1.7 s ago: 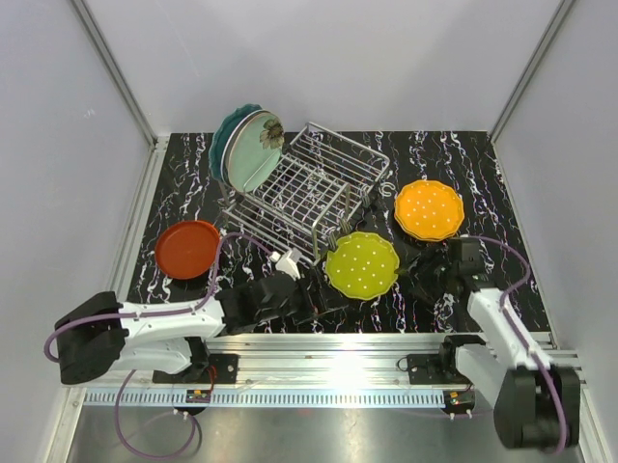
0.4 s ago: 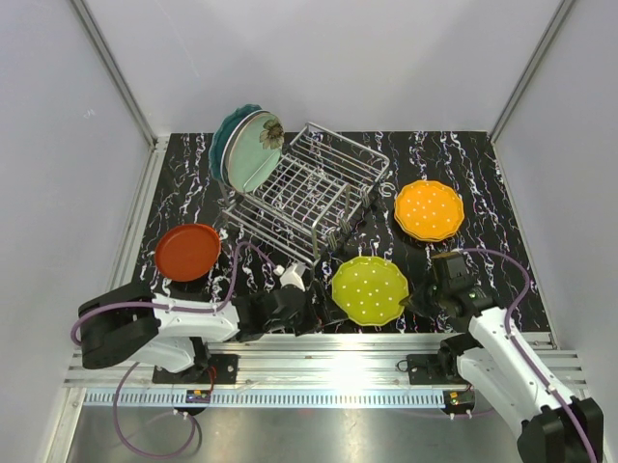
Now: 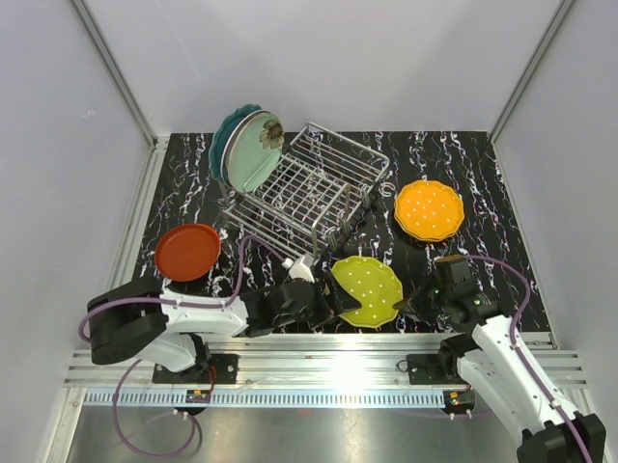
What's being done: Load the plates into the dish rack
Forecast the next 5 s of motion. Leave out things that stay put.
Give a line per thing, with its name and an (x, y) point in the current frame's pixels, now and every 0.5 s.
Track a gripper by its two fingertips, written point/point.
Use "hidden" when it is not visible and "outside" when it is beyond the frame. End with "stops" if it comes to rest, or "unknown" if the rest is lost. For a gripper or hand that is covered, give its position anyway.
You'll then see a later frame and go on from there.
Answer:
green polka-dot plate: (366, 291) (371, 285) (364, 270) (326, 213) (275, 133) (273, 142) (270, 147) (268, 152) (268, 154) (265, 158) (265, 158)
robot's left gripper: (338, 315)/(359, 304) (354, 301)/(359, 299) (347, 284)/(354, 286) (308, 220)/(315, 225) (247, 142)/(256, 145) (247, 151)/(255, 154) (243, 154)/(251, 157) (242, 160)/(250, 163) (243, 162)/(250, 166) (229, 146)/(250, 153) (222, 144)/(249, 152)
robot's right gripper: (396, 307)/(396, 307) (395, 308)/(396, 309) (395, 274)/(408, 289) (406, 260)/(421, 273) (402, 249)/(417, 262) (395, 243)/(412, 256) stops

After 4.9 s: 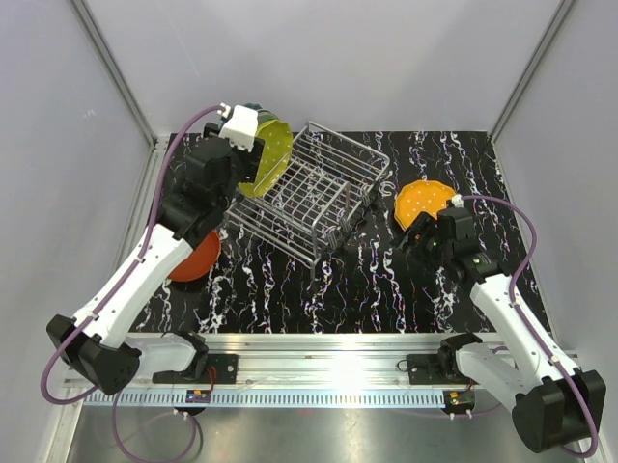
robot's left gripper: (223, 144)/(250, 152) (189, 136)/(233, 143) (150, 173)/(196, 167) (154, 201)/(196, 193) (153, 202)/(195, 192) (156, 202)/(198, 193) stops
robot's right gripper: (393, 243)/(411, 255) (395, 237)/(414, 250) (426, 220)/(444, 238) (462, 219)/(474, 232) (463, 203)/(476, 212) (456, 206)/(467, 212) (461, 210)/(463, 210) (462, 215)/(463, 215) (460, 228)/(460, 228) (457, 230)/(458, 231) (453, 232)/(457, 235)

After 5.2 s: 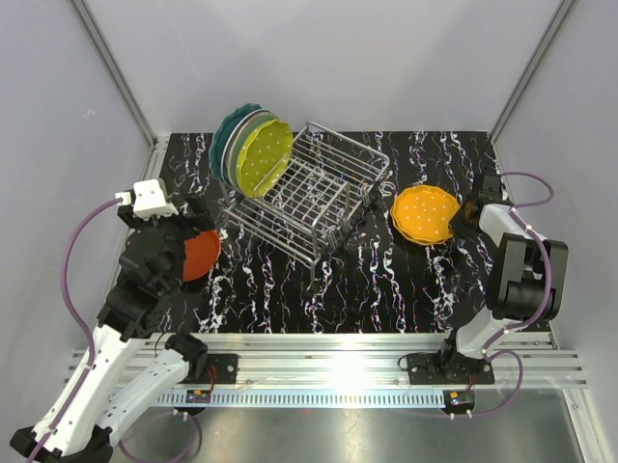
orange polka-dot plate: (428, 213) (428, 214) (421, 222) (413, 236) (404, 250) (398, 258) (391, 263) (381, 268) (370, 275) (359, 282) (349, 294)
robot's left gripper: (160, 203)/(202, 195) (161, 203)/(202, 195) (163, 203)/(204, 195) (170, 203)/(210, 196) (215, 234)/(244, 232) (233, 266)/(258, 263) (240, 275)/(263, 271) (245, 280)/(267, 275) (259, 289)/(281, 286) (274, 302)/(299, 303) (287, 299)/(314, 301)
robot's right gripper: (453, 233)/(454, 233) (453, 233)/(453, 233) (446, 243)/(446, 243) (441, 251)/(441, 251) (430, 270)/(430, 270) (426, 278)/(426, 278) (417, 280)/(417, 280) (412, 287)/(412, 287) (396, 294)/(396, 294) (389, 298)/(389, 298) (381, 310)/(381, 310)

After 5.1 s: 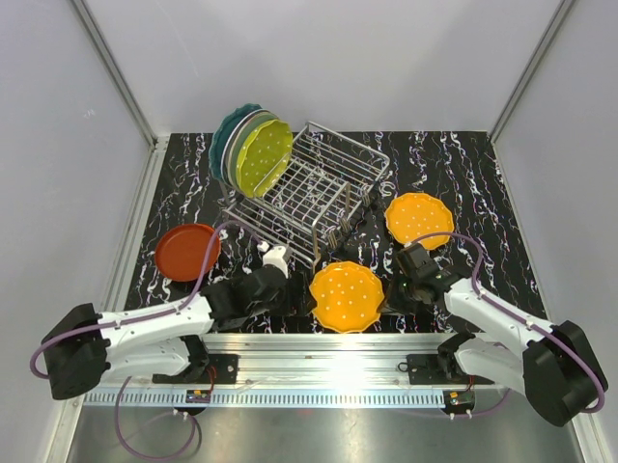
orange polka-dot plate: (347, 297) (346, 298) (344, 298) (346, 298) (346, 301) (343, 306) (339, 305) (336, 304) (334, 302) stops
robot's left gripper: (290, 300)/(315, 302) (297, 299)/(322, 302) (307, 299)/(323, 301) (310, 300)/(319, 300) (315, 296)/(315, 296) (308, 296)/(308, 296) (305, 296)/(306, 296) (301, 296)/(301, 296) (301, 293)/(301, 293) stops
robot's right gripper: (380, 310)/(380, 310) (377, 311)/(378, 311) (372, 309)/(378, 311) (374, 304)/(382, 307) (372, 304)/(386, 309) (370, 306)/(386, 312) (366, 305)/(381, 311) (358, 289)/(373, 290) (331, 317)/(346, 305) (314, 334)/(328, 318) (314, 337)/(329, 321)

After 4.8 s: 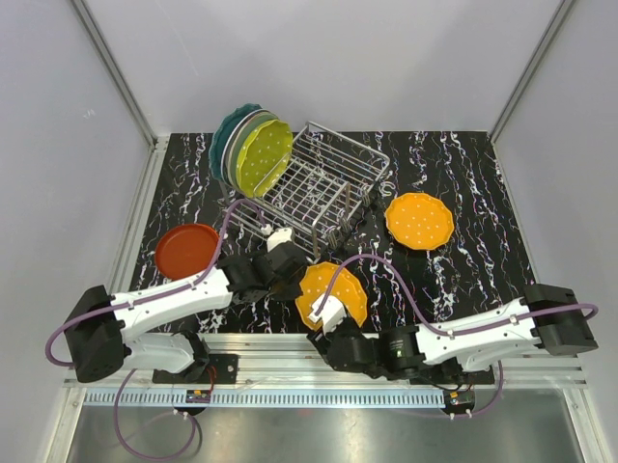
orange polka-dot plate: (331, 299) (331, 299) (333, 299) (335, 299) (337, 298) (341, 298) (348, 300) (350, 302) (347, 303) (343, 301) (332, 300)
robot's left gripper: (299, 290)/(300, 290) (300, 290)/(300, 290) (301, 290)/(301, 290) (303, 290)/(303, 290) (305, 287)/(320, 285) (315, 291)/(334, 287) (329, 292)/(337, 290) (326, 296)/(333, 294) (321, 297)/(327, 296) (318, 296)/(323, 295) (308, 295)/(314, 295)
robot's right gripper: (313, 337)/(328, 321) (313, 338)/(327, 323) (320, 332)/(335, 318) (324, 326)/(332, 319) (328, 323)/(335, 317) (332, 324)/(338, 319) (337, 322)/(342, 318) (335, 324)/(348, 316) (326, 331)/(348, 316) (314, 341)/(339, 318) (315, 335)/(339, 313)

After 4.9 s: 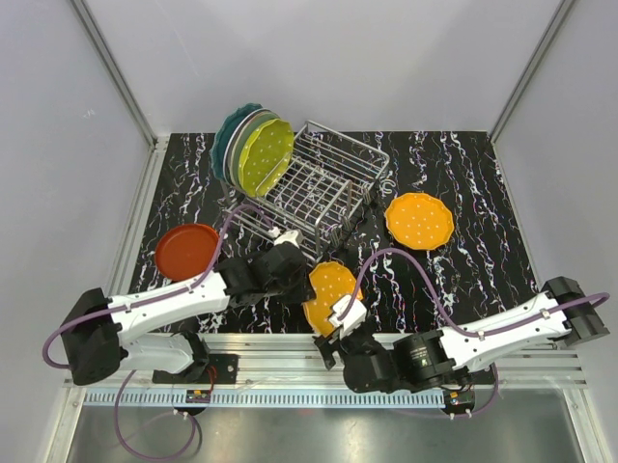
orange polka-dot plate: (333, 300) (320, 301) (302, 295) (284, 285) (265, 239) (268, 185) (273, 166) (269, 163) stops
robot's left gripper: (309, 295)/(315, 295) (296, 295)/(301, 295) (277, 286)/(283, 288) (256, 272)/(262, 275) (232, 228)/(240, 231) (237, 171)/(246, 174) (248, 152)/(256, 156) (246, 146)/(253, 150) (243, 149)/(250, 153) (243, 152)/(251, 156) (245, 154)/(252, 158)
robot's right gripper: (314, 335)/(339, 313) (330, 310)/(355, 296) (351, 279)/(367, 275) (356, 271)/(373, 268) (363, 270)/(380, 268) (362, 270)/(379, 268) (366, 267)/(383, 265) stops

